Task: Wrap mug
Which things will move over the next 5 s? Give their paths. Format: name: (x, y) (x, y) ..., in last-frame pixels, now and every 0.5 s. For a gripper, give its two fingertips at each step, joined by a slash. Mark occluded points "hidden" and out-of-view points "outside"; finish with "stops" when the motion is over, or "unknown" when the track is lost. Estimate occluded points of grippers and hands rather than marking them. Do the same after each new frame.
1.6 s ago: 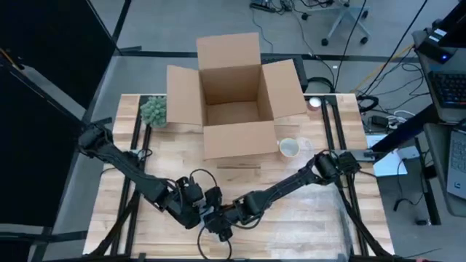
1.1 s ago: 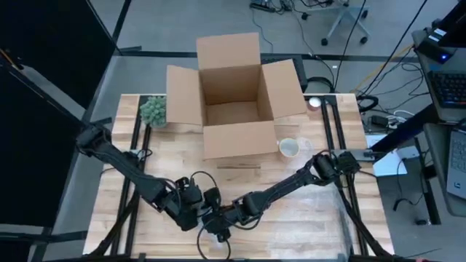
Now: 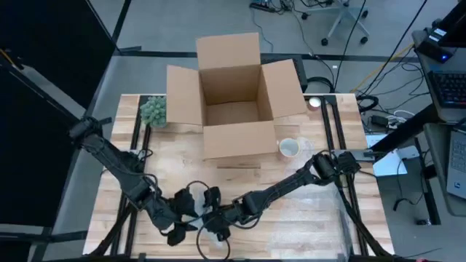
left gripper: (198, 215)/(198, 229) (200, 215)/(200, 225) (202, 216)/(201, 221) (202, 216)/(201, 221) (202, 216)/(201, 220) (203, 215)/(202, 220) (203, 215)/(202, 220) (203, 214)/(202, 224) (203, 213)/(202, 226) (205, 210)/(204, 221) (207, 208)/(206, 216)
right gripper: (200, 215)/(201, 219) (201, 215)/(202, 220) (205, 215)/(206, 221) (222, 212)/(223, 225) (236, 213)/(237, 229) (234, 219)/(236, 236) (212, 209)/(215, 226) (206, 206)/(209, 223) stops

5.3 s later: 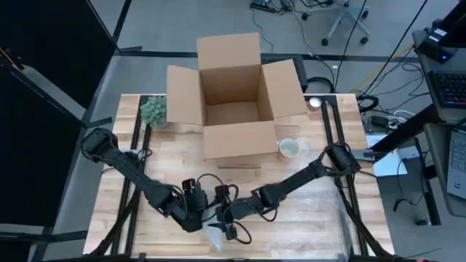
left gripper: (208, 207)/(206, 214) (205, 205)/(204, 213) (203, 204)/(204, 213) (204, 209)/(204, 217) (205, 214)/(204, 221) (206, 216)/(204, 222) (206, 215)/(205, 222) (203, 200)/(204, 211) (205, 194)/(206, 206) (209, 201)/(210, 210) (214, 207)/(213, 213)

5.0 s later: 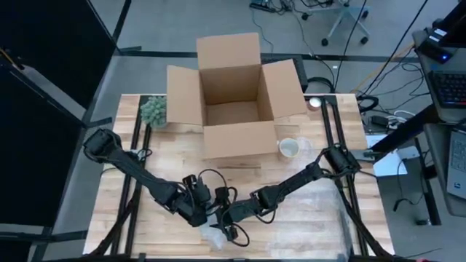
white mug: (210, 216) (209, 216) (208, 215) (207, 215) (207, 215) (209, 215) (212, 215) (212, 214) (213, 214) (213, 216) (217, 206)
bubble wrap sheet: (210, 219) (210, 218) (208, 217) (208, 217) (208, 217) (210, 217) (212, 216) (213, 216) (214, 215) (213, 217) (218, 209)
left gripper: (214, 207)/(213, 213) (210, 205)/(210, 214) (199, 194)/(201, 208) (203, 207)/(203, 222) (202, 215)/(201, 228) (204, 210)/(204, 224) (207, 210)/(207, 223) (205, 213)/(204, 220) (206, 214)/(205, 219) (207, 216)/(207, 221) (211, 206)/(210, 211)
right gripper: (205, 210)/(208, 226) (205, 210)/(208, 226) (205, 210)/(208, 226) (205, 210)/(208, 226) (205, 210)/(208, 226) (206, 209)/(209, 225) (207, 207)/(210, 224) (208, 206)/(211, 223) (223, 206)/(224, 223) (234, 220)/(233, 238) (238, 223)/(237, 240)

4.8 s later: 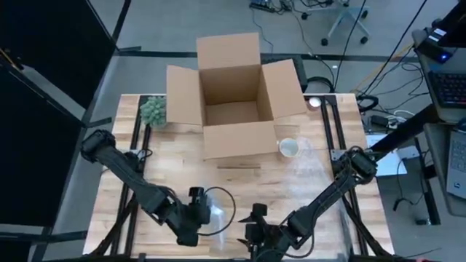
white mug: (213, 216) (223, 190) (234, 140) (243, 94) (245, 103) hidden (235, 120) stops
bubble wrap sheet: (214, 218) (223, 195) (233, 145) (243, 96) (244, 109) (238, 118) (233, 120) stops
left gripper: (208, 215)/(208, 221) (215, 193)/(214, 198) (227, 144)/(227, 149) (242, 95)/(243, 100) (246, 105)/(246, 110) (243, 111)/(244, 119) (229, 107)/(232, 121) (202, 130)/(204, 145) (192, 191)/(193, 207) (200, 216)/(199, 232) (210, 216)/(209, 230)
right gripper: (237, 222)/(237, 239) (240, 224)/(238, 241) (241, 224)/(239, 242) (246, 224)/(244, 242) (253, 226)/(250, 243) (254, 227)/(251, 244) (254, 227)/(251, 244) (257, 227)/(254, 244) (273, 229)/(271, 246) (287, 232)/(286, 247) (289, 230)/(291, 242)

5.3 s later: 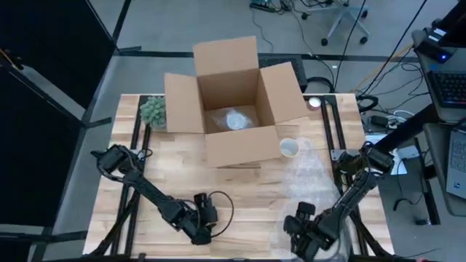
bubble wrap sheet: (309, 206) (307, 205) (293, 204) (282, 204) (280, 202) (280, 204) (280, 204) (280, 205) (280, 205) (280, 207) (273, 207)
left gripper: (216, 216)/(215, 229) (228, 208)/(229, 221) (234, 207)/(235, 220) (239, 205)/(240, 219) (242, 203)/(244, 218) (234, 212)/(234, 217) (233, 212)/(233, 217) (232, 212)/(232, 217) (230, 212)/(230, 217) (226, 218)/(226, 222) (217, 213)/(216, 217)
right gripper: (288, 228)/(291, 237) (289, 221)/(291, 224) (273, 204)/(275, 208) (262, 189)/(263, 193) (269, 178)/(269, 186) (275, 188)/(274, 199) (280, 196)/(278, 204) (284, 203)/(282, 210) (289, 210)/(285, 215) (293, 213)/(290, 218) (285, 220)/(281, 230)

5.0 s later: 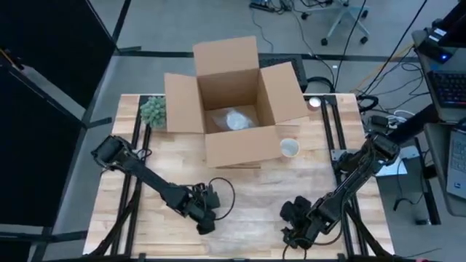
white mug: (289, 148) (289, 148) (289, 148) (289, 148) (289, 148) (289, 148) (289, 148) (289, 148) (289, 148) (285, 169) (282, 182)
left gripper: (217, 213)/(216, 217) (218, 206)/(217, 217) stops
right gripper: (285, 220)/(281, 230) (282, 200)/(280, 212) (285, 182)/(283, 195) (289, 162)/(285, 176) (291, 153)/(286, 166) (291, 151)/(288, 167) (289, 151)/(287, 163) (287, 151)/(286, 159) (285, 151)/(285, 156) (282, 172)/(282, 177) (280, 185)/(280, 189)

